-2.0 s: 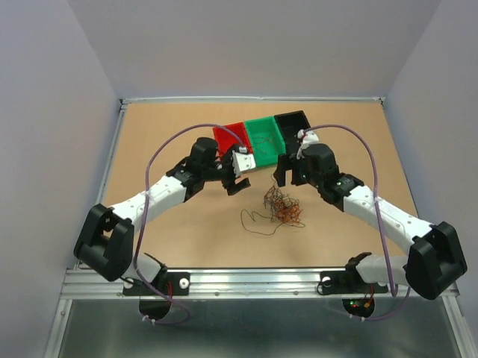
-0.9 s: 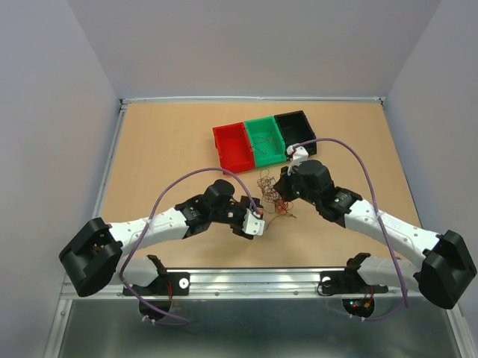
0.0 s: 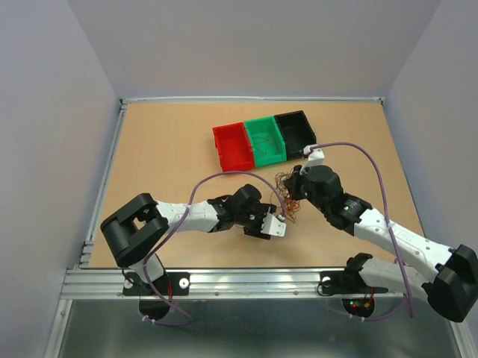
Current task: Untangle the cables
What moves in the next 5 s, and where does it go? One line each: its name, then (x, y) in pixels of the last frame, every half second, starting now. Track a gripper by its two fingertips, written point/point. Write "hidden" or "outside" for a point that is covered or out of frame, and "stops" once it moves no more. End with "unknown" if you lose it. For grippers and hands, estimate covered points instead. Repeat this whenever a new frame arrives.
tangled bundle of orange and dark cables: (288, 196) (297, 190) (328, 192) (311, 181) (283, 178) (225, 199) (222, 211) (237, 202) (236, 218) stops
thin black cable: (285, 210) (293, 206) (307, 206) (262, 168) (227, 151) (211, 171) (223, 174) (231, 144) (227, 115) (246, 127) (254, 152)
thin grey cable: (285, 190) (297, 184) (332, 187) (325, 181) (314, 184) (249, 205) (217, 208) (238, 202) (243, 210) stops
robot's left gripper: (270, 215)/(266, 231) (271, 219)/(270, 226) (267, 221)/(267, 221) (234, 158)/(234, 158) (188, 127)/(188, 127) (211, 143)/(211, 143) (224, 139)/(224, 139) (230, 112)/(230, 112) (200, 67)/(200, 67) (237, 99)/(237, 99) (246, 120)/(246, 120)
robot's right gripper: (285, 180)/(285, 180) (298, 175)/(298, 175) (341, 172)/(341, 172) (342, 176)/(342, 176) (356, 178)/(356, 178) (287, 185)/(309, 178) (233, 200)/(240, 178) (221, 190)/(223, 181) (252, 208)/(259, 198) (263, 191)/(284, 178) (235, 152)/(258, 134)

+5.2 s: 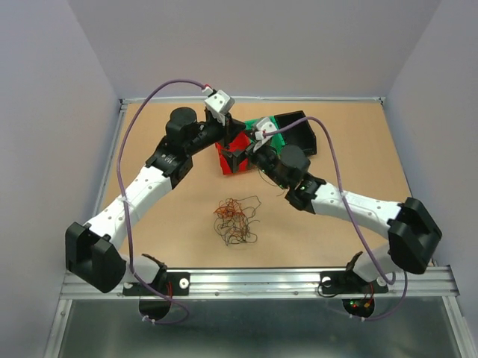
thin black cable: (255, 161) (234, 125) (227, 129) (227, 131) (228, 133) (228, 133) (228, 135) (230, 138) (243, 147) (254, 150) (256, 150)
robot's left gripper: (245, 125)/(245, 125) (220, 108)/(220, 108) (218, 112)/(218, 112) (219, 116)/(219, 116) (221, 117)/(221, 117) (222, 118)/(222, 118) (223, 121)/(223, 121) (220, 121)/(220, 121) (195, 111)/(218, 115) (217, 130)/(233, 144) (230, 139)/(240, 154)
robot's right gripper: (221, 148)/(242, 130) (212, 147)/(234, 132) (230, 163)/(252, 146) (215, 148)/(237, 133) (216, 141)/(236, 128) (211, 149)/(228, 131) (205, 147)/(217, 137) (211, 139)/(212, 138) (225, 139)/(225, 139) (236, 138)/(236, 138) (235, 141)/(235, 141)

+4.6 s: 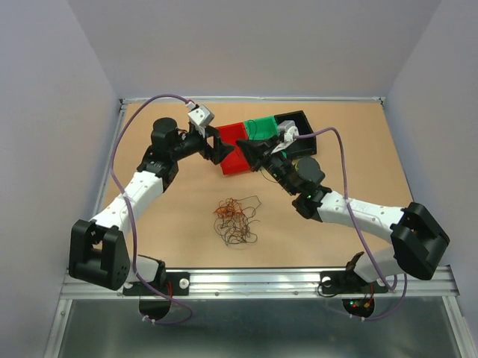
thin black cable: (256, 150) (256, 150) (261, 150) (259, 152) (256, 154) (251, 162) (237, 139) (233, 127) (235, 136) (236, 148) (236, 150)
robot's left gripper: (220, 132)/(235, 147) (234, 145)/(240, 153) (238, 153)/(238, 153) (241, 159)/(241, 159) (240, 160)/(240, 160) (243, 163)/(243, 163) (209, 130)/(223, 143) (194, 121)/(211, 131) (192, 123)/(210, 131) stops
robot's right gripper: (237, 139)/(237, 139) (235, 141)/(235, 141) (242, 148)/(242, 148) (242, 151)/(243, 150) (240, 157)/(245, 152) (241, 159)/(241, 159) (228, 138)/(228, 138) (226, 123)/(226, 123) (230, 135)/(230, 135) (233, 148)/(233, 148) (230, 147)/(239, 146)

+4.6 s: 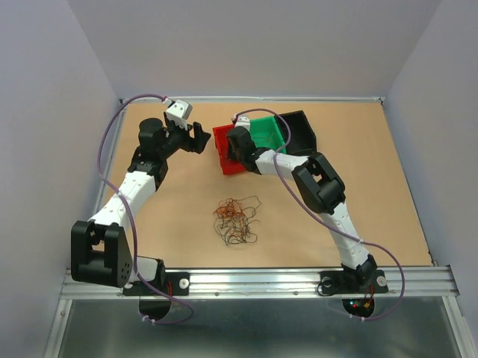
tangled bundle of orange and dark cables: (235, 220) (235, 220) (235, 220) (235, 220) (235, 220) (235, 220) (235, 220) (235, 220) (235, 220) (236, 219) (237, 201)
thin grey cable: (243, 211) (243, 211) (243, 211) (243, 211) (243, 211) (243, 211) (243, 211) (243, 211) (243, 210) (247, 199) (251, 168)
robot's left gripper: (193, 126)/(210, 134) (192, 125)/(209, 133) (191, 125)/(209, 133) (192, 125)/(209, 133) (192, 125)/(210, 133) (193, 126)/(211, 134) (214, 140)/(229, 154) (245, 178)/(254, 195) (249, 192)/(251, 198) (254, 187)/(254, 187) (263, 147)/(263, 147)
robot's right gripper: (232, 149)/(232, 149) (228, 145)/(241, 143) (226, 141)/(241, 138) (229, 147)/(240, 145) (232, 152)/(232, 152) (232, 151)/(238, 150) (238, 139)/(260, 135) (282, 173)/(305, 171) (288, 178)/(311, 178) (284, 185)/(304, 182) (259, 194)/(273, 184)

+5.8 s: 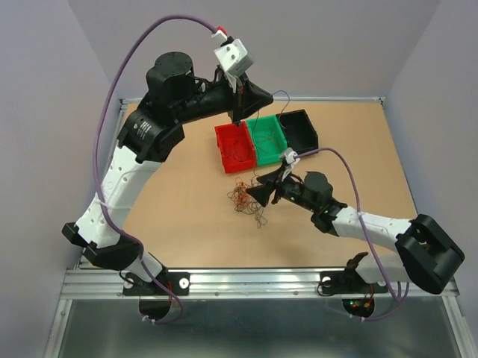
tangled bundle of orange and dark cables: (247, 198) (248, 203) (255, 212) (258, 215) stops
thin grey cable: (263, 129) (261, 124) (258, 137) (259, 157) (256, 165) (256, 167) (257, 167) (258, 170) (258, 169) (258, 171) (259, 179)
robot's left gripper: (273, 98)/(273, 98) (265, 79)/(265, 79) (250, 125)/(250, 125) (259, 145)/(259, 145) (263, 154)/(263, 154) (266, 156)/(266, 156) (266, 156)/(266, 156) (266, 156)/(266, 156) (265, 155)/(265, 155) (261, 156)/(261, 156) (258, 153)/(258, 153)
robot's right gripper: (245, 191)/(255, 180) (253, 181)/(253, 181) (270, 167)/(270, 167) (259, 172)/(259, 172) (254, 164)/(254, 164) (250, 166)/(251, 165) (249, 165)/(252, 162) (250, 161)/(252, 159) (247, 159)/(250, 156) (254, 159)/(254, 159) (257, 166)/(258, 165)

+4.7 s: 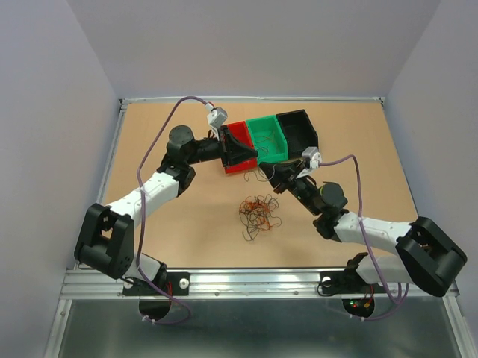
thin grey cable: (258, 172) (259, 183) (255, 182) (268, 165) (281, 145) (291, 121) (292, 127) stops
robot's left gripper: (258, 153)/(258, 153) (258, 154)/(258, 154) (259, 155)/(259, 155) (257, 151)/(259, 156) (224, 129)/(240, 139) (212, 123)/(231, 133) (212, 125)/(232, 134) (215, 125)/(236, 134) (218, 128)/(238, 138) (231, 150)/(246, 166) (236, 154)/(249, 171)
robot's right gripper: (260, 162)/(260, 162) (254, 169)/(255, 168) (244, 169)/(249, 162) (244, 159)/(244, 159) (281, 139)/(281, 139) (294, 113)/(294, 113) (300, 134)/(300, 134) (297, 137)/(308, 139) (293, 138)/(309, 139) (277, 188)/(288, 186) (268, 195)/(276, 195)

